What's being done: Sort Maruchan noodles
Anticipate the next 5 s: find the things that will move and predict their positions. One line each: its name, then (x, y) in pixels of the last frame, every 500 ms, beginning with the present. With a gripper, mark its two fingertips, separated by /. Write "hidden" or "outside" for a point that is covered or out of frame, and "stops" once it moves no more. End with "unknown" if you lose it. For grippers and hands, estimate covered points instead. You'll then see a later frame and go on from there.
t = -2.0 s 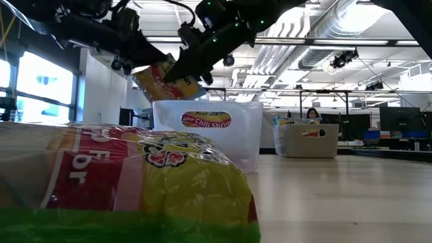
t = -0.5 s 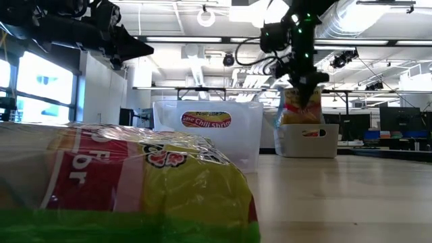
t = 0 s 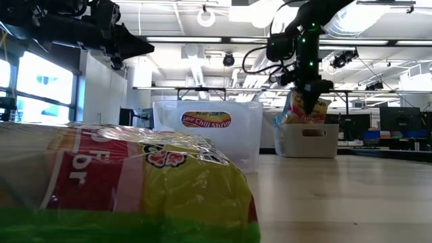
yellow Maruchan ramen packet: (305, 110) (308, 113) (308, 123) (306, 129) (304, 131) (303, 132) (306, 136) stops
robot's left gripper: (155, 50)/(155, 50) (155, 50)/(155, 50) (155, 50)/(155, 50) (154, 52)/(154, 52) (154, 52)/(154, 52) (154, 52)/(154, 52) (157, 53)/(157, 53) (162, 43)/(162, 43) (135, 61)/(131, 57) (119, 59)/(95, 34) (172, 111)/(158, 95)
robot's right gripper: (308, 113)/(306, 113) (309, 117)/(308, 116) (306, 127)/(304, 126) (306, 126)/(301, 122) (318, 111)/(317, 111) (301, 125)/(302, 125) (298, 103)/(298, 103) (279, 99)/(279, 99) (280, 94)/(280, 94) (280, 90)/(280, 90) (278, 82)/(278, 82)

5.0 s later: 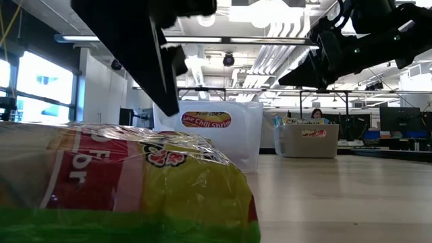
green-edged Maruchan ramen packet: (111, 188) (120, 188) (125, 188) (131, 186) (132, 186) (191, 184) (227, 185) (233, 186) (233, 186) (231, 175) (229, 157)
robot's left gripper: (172, 111)/(158, 95) (181, 144)/(170, 131) (186, 142)/(178, 131) (177, 94)/(170, 86) (66, 107)/(36, 94) (40, 147)/outside (21, 133)/outside outside (61, 102)/(60, 101) (114, 110)/(105, 76) (134, 96)/(126, 56)
robot's right gripper: (278, 82)/(278, 82) (278, 82)/(278, 82) (278, 81)/(278, 81) (278, 81)/(278, 81) (278, 81)/(278, 81) (278, 80)/(278, 80) (281, 75)/(281, 75) (290, 38)/(290, 38) (294, 78)/(288, 97) (283, 114)/(283, 153) (248, 159)/(258, 191)

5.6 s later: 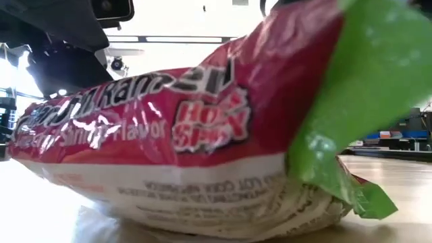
green-edged Maruchan ramen packet: (226, 135) (222, 156) (218, 177) (220, 175) (225, 155) (228, 141) (229, 134) (227, 127) (226, 122) (226, 123) (216, 124)
robot's left gripper: (118, 92)/(107, 51) (113, 127)/(101, 90) (144, 132)/(132, 101) (155, 103)/(155, 102) (162, 72)/(162, 72) (159, 50)/(159, 50) (177, 42)/(177, 42) (167, 36)/(167, 36) stops
robot's right gripper: (241, 157)/(241, 158) (198, 93)/(198, 93) (188, 68)/(188, 68) (288, 89)/(288, 89) (310, 109)/(310, 109) (279, 115)/(279, 115) (256, 75)/(251, 88) (304, 61)/(283, 98) (340, 57)/(310, 91) outside/(268, 22) (194, 2)/(218, 92)

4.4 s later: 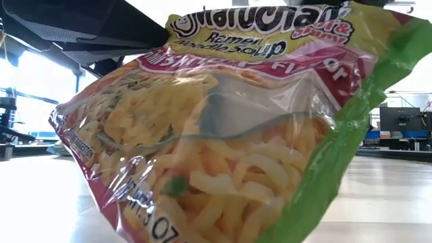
green-edged Maruchan ramen packet: (226, 123) (226, 125) (173, 120) (155, 89) (173, 64) (209, 72) (210, 89) (211, 107) (219, 120) (229, 132) (225, 135)
translucent white plastic bin: hidden hidden (200, 136) (200, 136) (205, 137) (215, 137) (215, 137) (216, 137) (221, 137) (227, 136) (224, 137)
lime chili shrimp ramen packet: hidden hidden hidden hidden hidden (213, 133) (214, 133) (215, 133) (219, 132) stops
robot's left gripper: (166, 37)/(166, 37) (168, 35)/(168, 35) (164, 31)/(164, 31) outside (107, 1)/outside (133, 47)/(133, 47) (156, 59)/(156, 59) (157, 57)/(157, 56) (157, 57)/(157, 56) (155, 49)/(155, 49) (155, 46)/(154, 45)
robot's right gripper: outside/(282, 36) outside/(222, 87) (173, 37)/(198, 103) (161, 25)/(167, 44) (193, 2)/(194, 7) (210, 58)/(210, 59) (217, 57)/(216, 58) (213, 85)/(212, 86) (220, 118)/(220, 118) (224, 114)/(223, 114) (218, 121)/(217, 120)

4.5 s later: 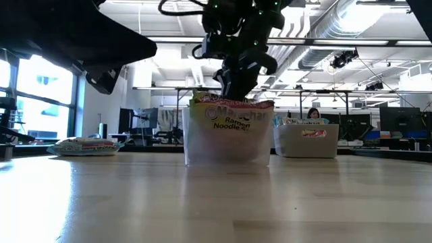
green-edged Maruchan ramen packet: (229, 132) (225, 135) (222, 138) (220, 140) stops
translucent white plastic bin: (227, 136) (224, 137) (220, 137) (218, 138) stops
robot's right gripper: (224, 114)/(223, 114) (218, 121)/(217, 120) (218, 116)/(218, 112) (218, 100)/(219, 97) (240, 96)/(237, 98) (248, 113)/(245, 115) (247, 111)/(246, 114) (246, 111)/(245, 115) (248, 124)/(247, 127) (244, 118)/(243, 119) (232, 103)/(231, 106)

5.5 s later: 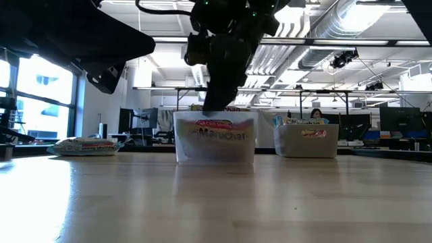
green-edged Maruchan ramen packet: (217, 140) (217, 141) (216, 143) (216, 145) (216, 146) (216, 146) (215, 148) (213, 151) stops
robot's left gripper: (153, 46)/(153, 45) (152, 45)/(152, 45) (152, 45)/(152, 44) (152, 44)/(152, 44) (154, 46)/(154, 46) (170, 49)/(167, 43) (152, 39)/(145, 26) (151, 45)/(147, 37) (158, 80)/(155, 75) (155, 82)/(152, 79) (160, 83)/(159, 81)
robot's right gripper: (205, 115)/(206, 120) (202, 115)/(204, 120) (202, 116)/(204, 121) (204, 135)/(204, 136) (208, 128)/(208, 128) (208, 123)/(208, 124) (199, 143)/(199, 142) (196, 143)/(196, 143) (193, 122)/(193, 122) (221, 143)/(219, 141) (211, 145)/(210, 144)

